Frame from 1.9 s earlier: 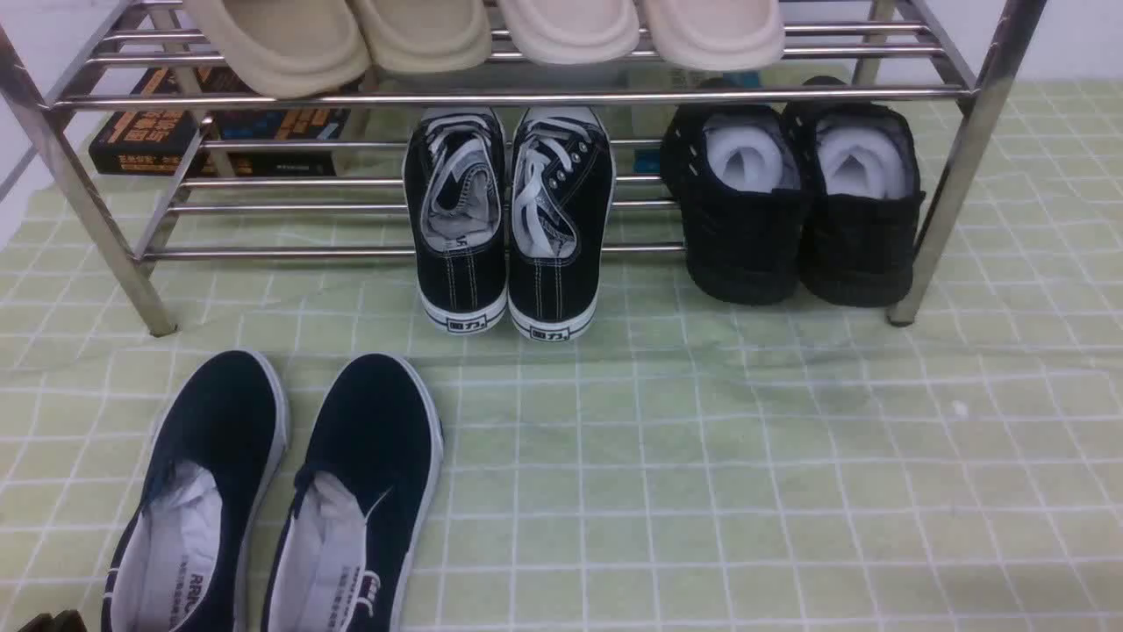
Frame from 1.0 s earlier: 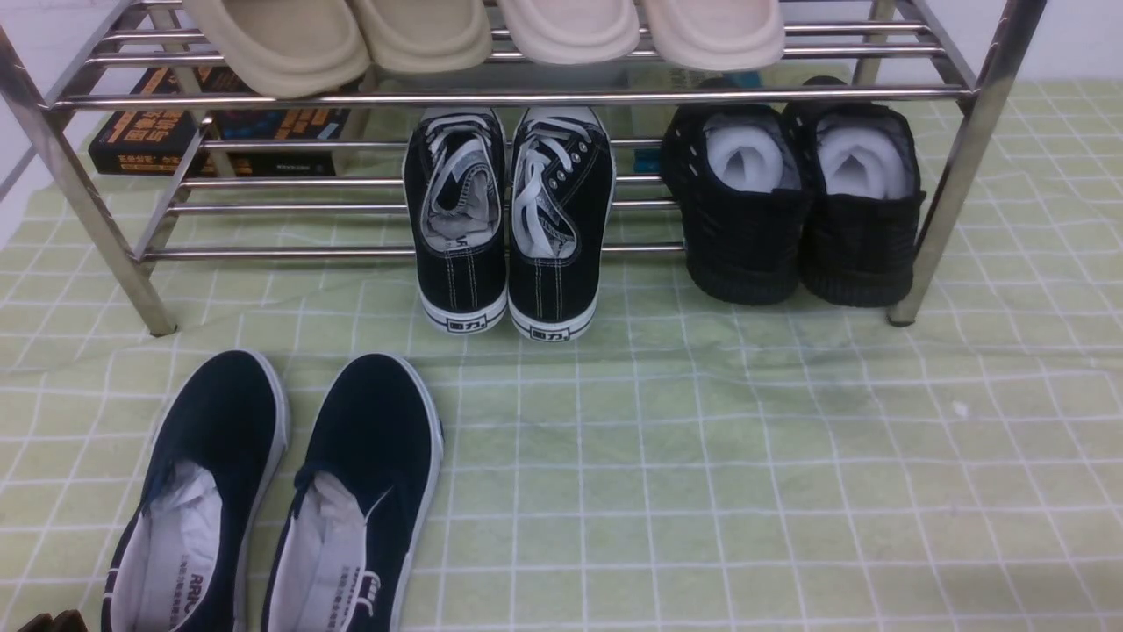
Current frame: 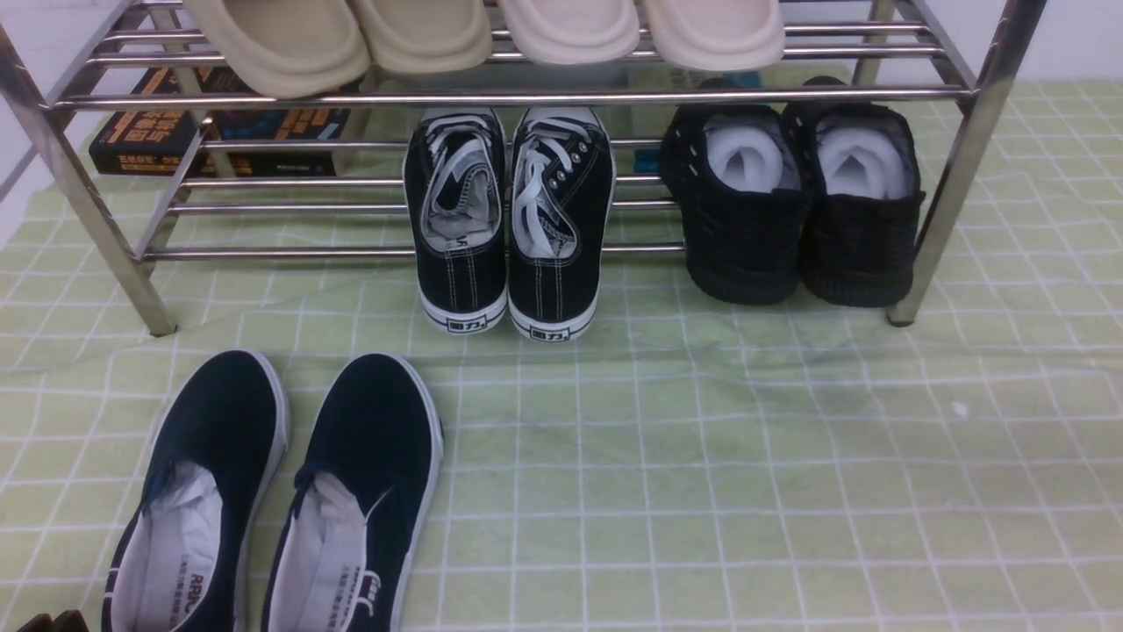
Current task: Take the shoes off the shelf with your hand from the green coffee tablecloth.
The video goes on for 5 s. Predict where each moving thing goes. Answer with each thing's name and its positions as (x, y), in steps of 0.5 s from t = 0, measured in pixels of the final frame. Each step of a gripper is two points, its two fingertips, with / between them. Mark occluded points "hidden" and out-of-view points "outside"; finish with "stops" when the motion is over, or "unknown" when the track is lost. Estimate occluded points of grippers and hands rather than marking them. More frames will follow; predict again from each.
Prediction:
black knit sneaker: (737, 195) (737, 195) (737, 195) (737, 195) (737, 199) (746, 235) (775, 329) (761, 384) (748, 440) (736, 485) (732, 485)
robot's right gripper: outside (1080, 406)/(1087, 406) (751, 273)/(787, 257) (701, 206)/(754, 170) (684, 240)/(731, 200) (752, 259)/(754, 258) (779, 303)/(781, 302) (821, 415)/(823, 413) (756, 442)/(760, 439) (685, 526)/(713, 510) (687, 418)/(736, 373)

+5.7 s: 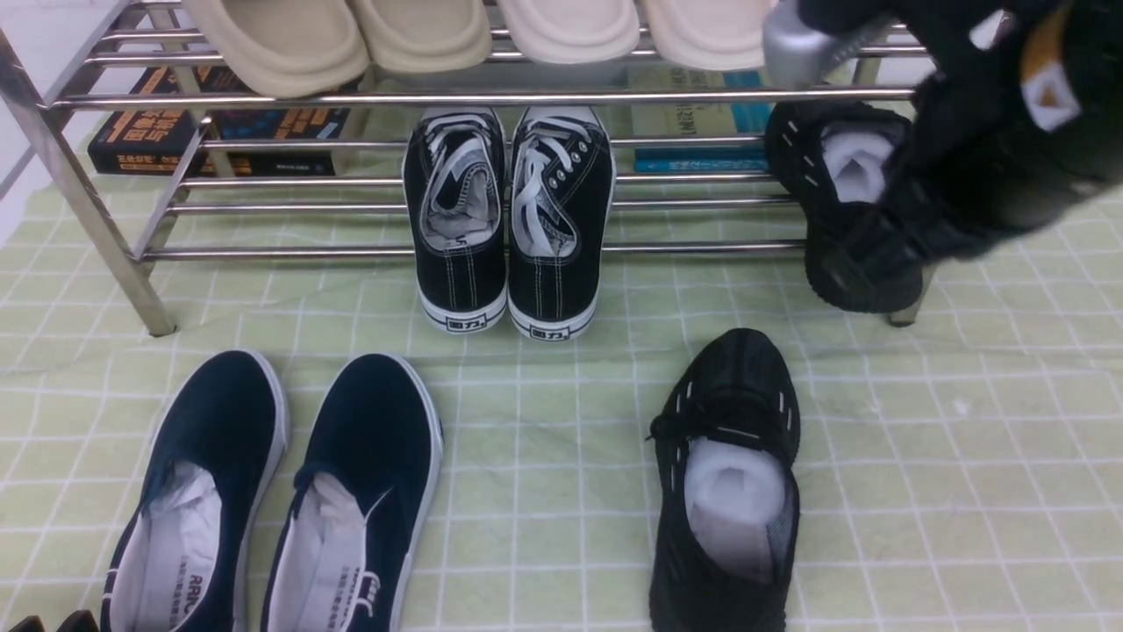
black knit sneaker: (853, 200) (853, 200) (853, 200) (854, 202) (906, 296) (963, 441) (906, 473) (892, 478) stops
robot's right gripper: (893, 222)/(894, 222) (831, 179)/(855, 172) (794, 207)/(850, 183) (828, 205)/(830, 204) (878, 258)/(881, 257) (937, 407)/(941, 407) (880, 471)/(887, 470) (814, 465)/(860, 453) (971, 404)/(973, 403) (1015, 446)/(1015, 446) (991, 552)/(992, 551)

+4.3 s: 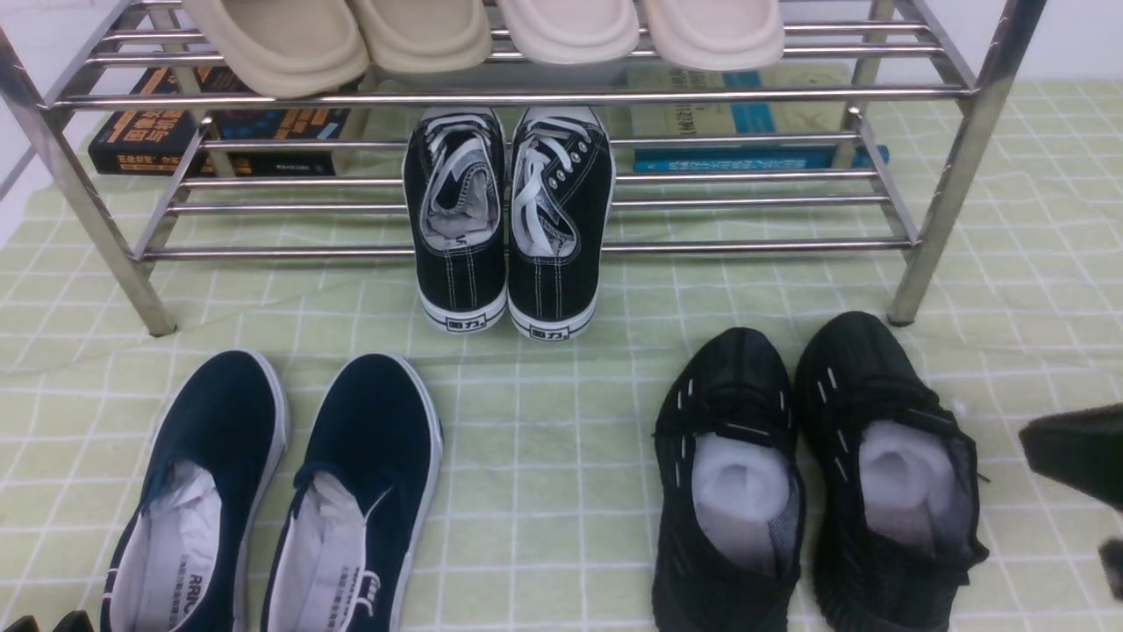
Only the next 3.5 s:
robot's right gripper: (1033, 458)/(1033, 458) (1009, 500)/(1010, 499) (991, 552)/(993, 550) outside outside stops

